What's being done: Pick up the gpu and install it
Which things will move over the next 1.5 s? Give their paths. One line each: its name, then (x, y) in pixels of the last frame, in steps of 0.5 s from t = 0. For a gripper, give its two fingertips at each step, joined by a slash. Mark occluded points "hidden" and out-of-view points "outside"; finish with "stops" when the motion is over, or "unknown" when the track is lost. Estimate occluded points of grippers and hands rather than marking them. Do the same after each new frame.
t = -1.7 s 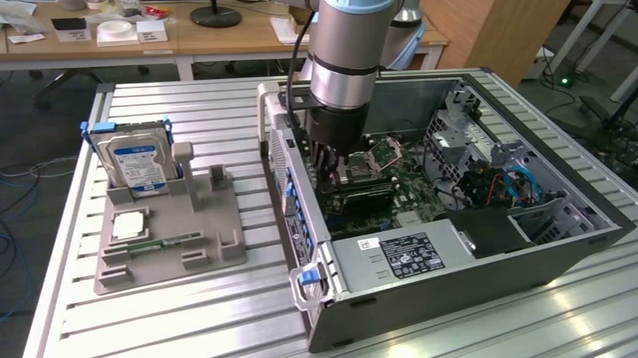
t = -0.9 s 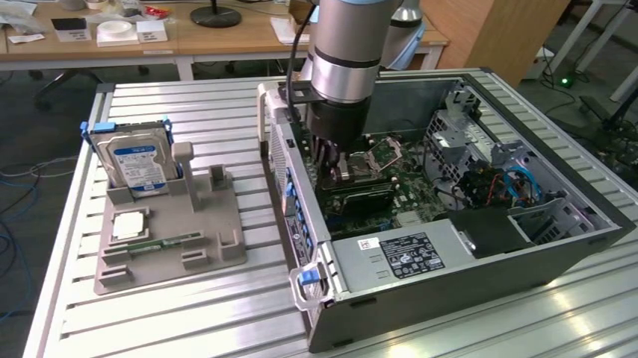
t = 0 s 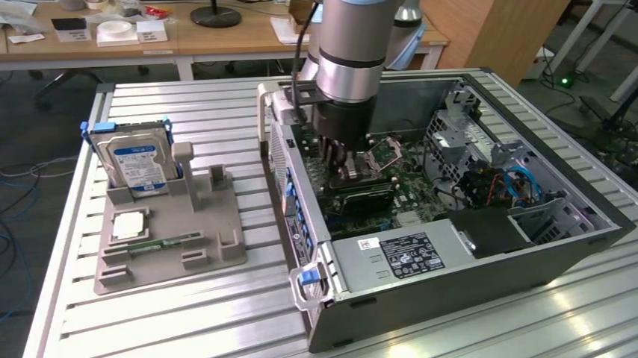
gripper: (332, 193)/(332, 194) (345, 192)/(346, 192) stops

